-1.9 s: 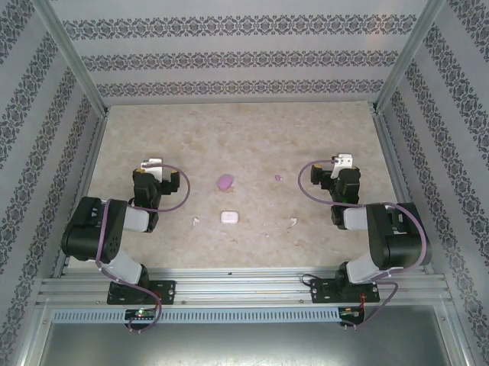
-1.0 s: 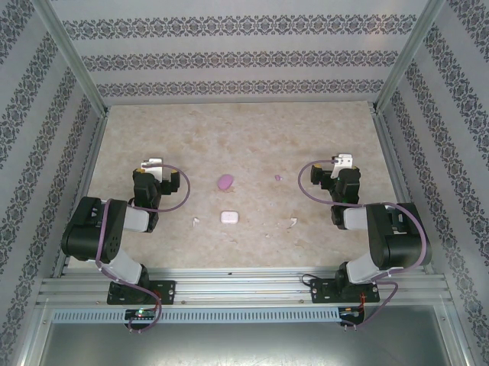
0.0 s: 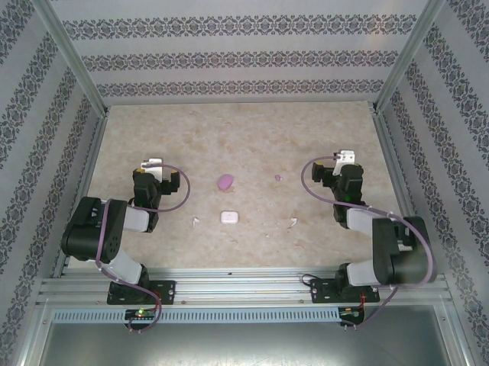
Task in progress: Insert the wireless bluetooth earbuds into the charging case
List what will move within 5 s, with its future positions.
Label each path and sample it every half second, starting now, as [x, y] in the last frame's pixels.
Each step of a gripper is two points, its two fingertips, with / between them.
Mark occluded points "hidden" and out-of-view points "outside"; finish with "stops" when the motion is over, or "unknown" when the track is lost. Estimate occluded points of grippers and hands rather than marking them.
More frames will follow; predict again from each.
white charging case: [229, 217] [229, 217] [229, 217] [229, 217] hidden hidden hidden hidden hidden hidden [234, 166]
robot's left gripper: [146, 169]/[172, 170] [133, 154]/[162, 152] [154, 197]/[181, 193] [166, 212]/[192, 209] [176, 213]/[198, 212] [184, 211]/[203, 210] [200, 194]/[216, 201] [226, 181]/[239, 191] [234, 172]/[243, 179] [240, 173]/[242, 175] [228, 166]/[230, 167]
robot's right gripper: [320, 162]/[346, 164] [299, 169]/[326, 172] [230, 207]/[256, 204] [222, 218]/[245, 215] [221, 220]/[241, 218] [226, 218]/[240, 218] [228, 187]/[242, 191] [232, 174]/[245, 181] [234, 174]/[246, 182] [233, 171]/[246, 179] [249, 162]/[263, 169]

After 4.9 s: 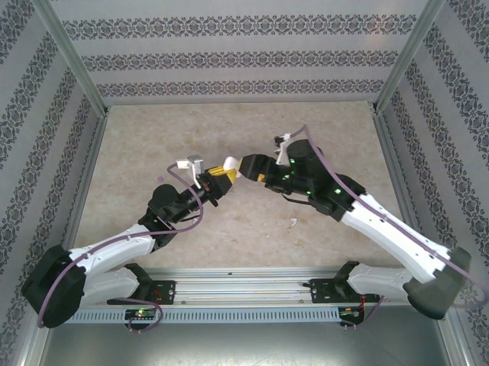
white charging case: [233, 166] [236, 164] [238, 162] [239, 162] [241, 167] [244, 176] [241, 182] [240, 183] [239, 184] [233, 184] [218, 183]
robot's left gripper: [231, 168]/[233, 170] [231, 165]/[232, 167] [237, 165]/[238, 166] [237, 162]/[237, 163] [224, 162]/[227, 167] [225, 174]/[227, 186] [234, 177]/[235, 184] [237, 181]/[237, 186] [237, 185]/[237, 187] [231, 189]/[231, 192] [215, 187]/[217, 189]
robot's right gripper: [239, 166]/[255, 174] [250, 160]/[258, 163] [244, 162]/[247, 163] [241, 161]/[242, 162] [245, 167]/[247, 166] [248, 177]/[250, 174] [244, 184]/[246, 180] [243, 184]/[245, 181] [243, 185]/[245, 182] [243, 179]/[248, 174] [247, 172]/[256, 169]

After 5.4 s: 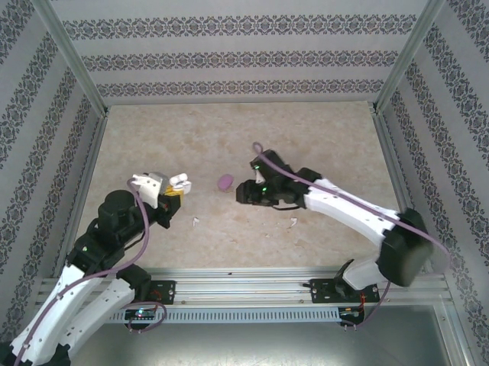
white charging case: [180, 184] [174, 190] [167, 196] [167, 201] [173, 201] [182, 199] [190, 197] stops
white earbud: [196, 221] hidden hidden hidden hidden hidden hidden [241, 223] stops
robot's left gripper: [178, 190]/[181, 192] [161, 199]/[164, 201] [162, 205]/[166, 206] [165, 207]/[168, 208] [169, 208]/[173, 210] [184, 203]/[186, 205] [187, 202]/[190, 203] stops
robot's right gripper: [239, 197]/[251, 198] [193, 217]/[205, 218] [192, 222]/[203, 223] [192, 223]/[200, 223] [204, 219]/[211, 220] [237, 224]/[244, 224] [239, 224]/[250, 224] [237, 221]/[247, 221] stops

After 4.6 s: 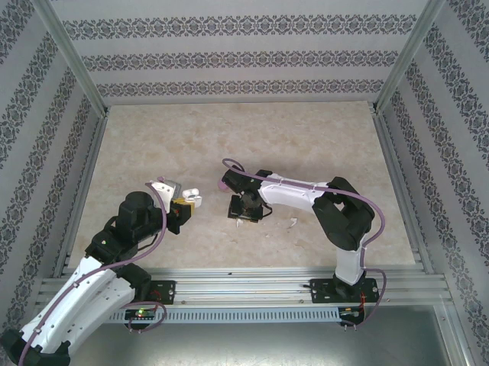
white charging case: [192, 198] [192, 198] [191, 198] [201, 203] [212, 199] [223, 195] hidden hidden hidden hidden hidden
robot's left gripper: [189, 203]/[192, 204] [189, 203]/[192, 204] [188, 203]/[191, 205] [197, 209]/[199, 211] [207, 204]/[209, 206] [221, 200]/[223, 202] [226, 197]/[228, 200] [229, 195]/[231, 197] stops
robot's right gripper: [235, 217]/[247, 219] [233, 219]/[245, 221] [236, 220]/[245, 221] [237, 216]/[243, 216] [242, 193]/[249, 193] [231, 188]/[237, 186] [225, 183]/[231, 181] [228, 186]/[234, 185] [227, 186]/[233, 185] [224, 190]/[236, 189] [226, 188]/[242, 186]

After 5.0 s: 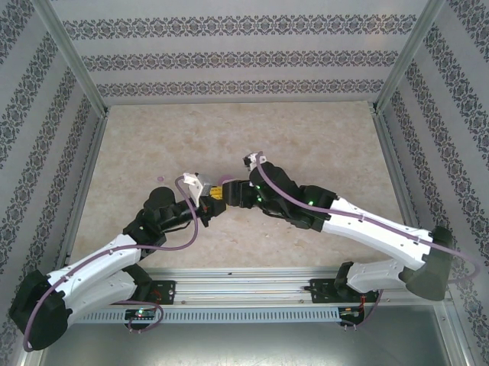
white charging case: hidden [238, 194] [248, 204] [252, 206] [253, 207] [254, 208] [253, 206] [254, 204] [254, 202] stops
white earbud: hidden [235, 195] [244, 204] [249, 206] [249, 207] [250, 207] [249, 206] [250, 204] [250, 202] stops
white earbud: hidden [293, 222] [293, 222] [293, 222] [293, 222] [294, 222] hidden hidden hidden [268, 191] [258, 194]
robot's left gripper: [229, 193]/[231, 195] [231, 195]/[233, 198] [244, 208]/[245, 210] [248, 210]/[249, 212] [248, 210]/[249, 213] [248, 210]/[250, 213] [248, 209]/[249, 211] [250, 206]/[251, 209] stops
robot's right gripper: [225, 188]/[241, 186] [277, 188]/[293, 193] [299, 219]/[310, 225] [294, 221]/[305, 226] [289, 218]/[299, 221] [291, 220]/[297, 221] [285, 210]/[290, 210] [284, 199]/[288, 198] [282, 190]/[285, 189] [267, 193]/[270, 191] [261, 195]/[264, 193]

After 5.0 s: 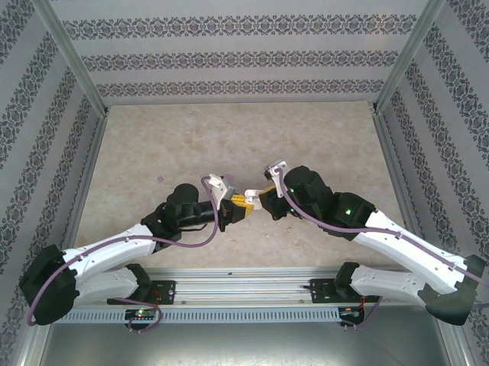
white earbud: [258, 194] [258, 195] [259, 196] [257, 198] [259, 198] [261, 198] [262, 199] stops
robot's right gripper: [261, 195]/[264, 193] [261, 195]/[264, 193] [263, 196]/[267, 193] [260, 199]/[263, 196] [262, 198]/[266, 194] [264, 199]/[268, 195] [266, 199]/[270, 195] [267, 201]/[270, 197] [264, 208]/[269, 202] [261, 213]/[268, 205] [261, 210]/[272, 199]

